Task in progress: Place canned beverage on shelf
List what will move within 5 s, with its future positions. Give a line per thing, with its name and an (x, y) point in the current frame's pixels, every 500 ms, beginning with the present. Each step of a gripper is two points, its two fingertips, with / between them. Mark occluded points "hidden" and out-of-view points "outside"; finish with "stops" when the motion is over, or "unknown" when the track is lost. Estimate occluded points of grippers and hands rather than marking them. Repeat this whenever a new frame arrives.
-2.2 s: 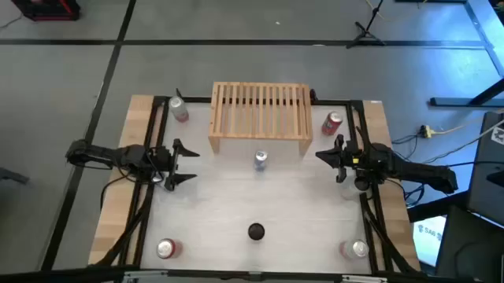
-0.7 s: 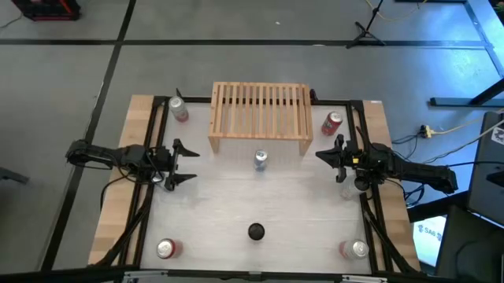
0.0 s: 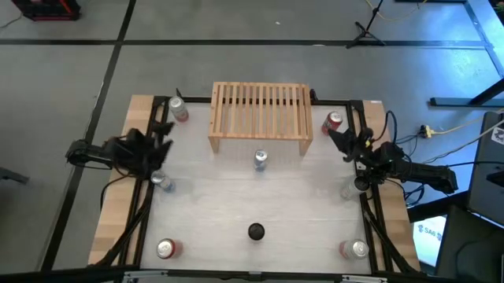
robot's left gripper: (173, 122)/(171, 139) (178, 116)/(180, 134) (158, 87)/(153, 104) (157, 80)/(158, 91) (164, 75)/(176, 87) (149, 57)/(170, 59) (177, 64)/(195, 65) (170, 92)/(187, 89) (164, 94)/(183, 95) (165, 96)/(183, 99) (166, 100)/(184, 102)

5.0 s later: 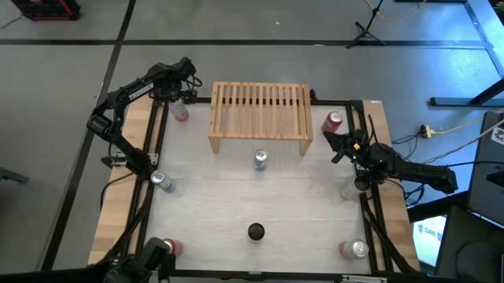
silver and red can: (179, 109) (179, 109) (179, 108) (182, 104) (200, 97) (217, 93) (226, 100) (222, 108) stops
robot's left gripper: (166, 100)/(184, 102) (170, 106)/(187, 108) (172, 106)/(185, 108) (168, 97)/(181, 101) (176, 80)/(189, 85) (206, 84)/(218, 91) (213, 90)/(226, 97) (210, 99)/(223, 106) (211, 100)/(223, 108) stops

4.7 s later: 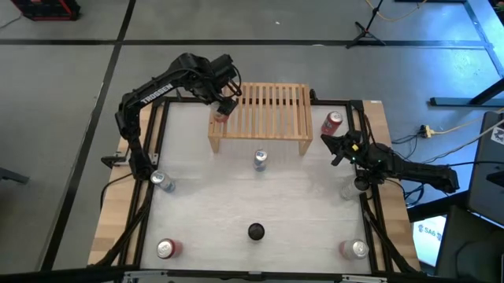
robot's left gripper: (211, 101)/(225, 110) (212, 94)/(226, 103) (223, 72)/(238, 78) (200, 99)/(210, 112) (193, 119)/(201, 135) (185, 144)/(189, 163) (190, 154)/(193, 175) stops
robot's right gripper: (321, 136)/(321, 136) (320, 136)/(320, 136) (321, 135)/(321, 135) (320, 138)/(320, 138) (313, 135)/(313, 135) (293, 163)/(293, 162) (313, 225)/(313, 225) (345, 248)/(346, 246) (357, 253)/(369, 239) (352, 255)/(365, 237) (355, 258)/(367, 242)

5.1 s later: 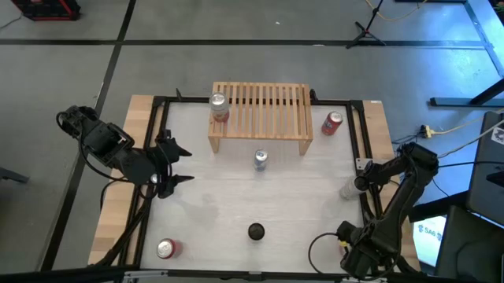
silver and red can: (354, 249) (330, 236) (306, 224) (274, 198) (260, 189) (255, 192) (255, 192) (255, 192) (255, 192) (255, 192) hidden
robot's left gripper: (192, 156)/(194, 177) (192, 158)/(193, 179) (193, 160)/(194, 181) (191, 161)/(193, 181) (187, 167)/(190, 186) (188, 167)/(191, 185) (188, 165)/(192, 184) (188, 165)/(192, 184) (199, 167)/(202, 187) (238, 178)/(242, 196) (252, 178)/(261, 193)
robot's right gripper: (355, 259)/(367, 242) (354, 259)/(363, 244) (321, 246)/(327, 232) (281, 202)/(285, 187) (270, 194)/(274, 180) (264, 195)/(267, 182) (267, 197)/(270, 183) (261, 200)/(265, 183) (265, 197)/(267, 175) (306, 203)/(307, 179) (322, 213)/(323, 191)

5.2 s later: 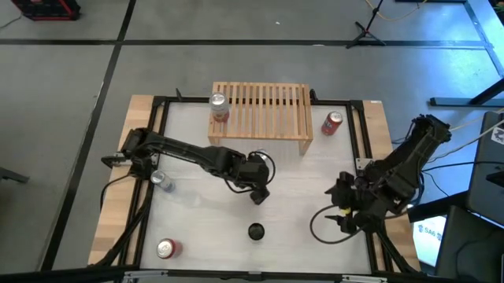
silver and red can: hidden hidden hidden hidden (246, 182) (233, 151) (221, 134) (213, 124) (217, 123) stops
robot's left gripper: (251, 178)/(262, 191) (252, 180)/(263, 193) (252, 183)/(263, 196) (252, 186)/(261, 197) (242, 175)/(253, 186) (232, 137)/(245, 146) (214, 124)/(227, 131) (205, 116)/(219, 122) (210, 114)/(224, 120) stops

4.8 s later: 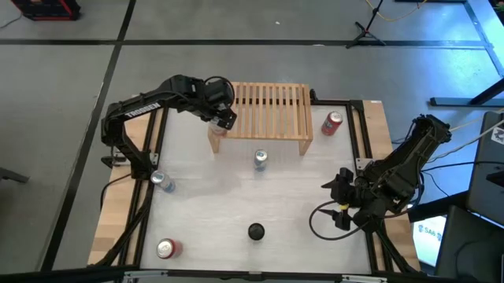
robot's left gripper: (211, 115)/(226, 122) (211, 114)/(226, 121) (211, 108)/(226, 116) (212, 107)/(227, 115) (211, 107)/(228, 115) (212, 104)/(228, 112) (214, 124)/(226, 139) (209, 161)/(217, 182) (193, 165)/(200, 185) (203, 176)/(207, 195) (203, 173)/(208, 192)
robot's right gripper: (319, 210)/(321, 188) (319, 210)/(321, 189) (318, 210)/(321, 188) (318, 209)/(321, 187) (318, 209)/(321, 187) (318, 209)/(321, 187) (319, 214)/(321, 192) (301, 206)/(305, 185) (274, 187)/(281, 170) (262, 175)/(272, 159) (261, 168)/(273, 153)

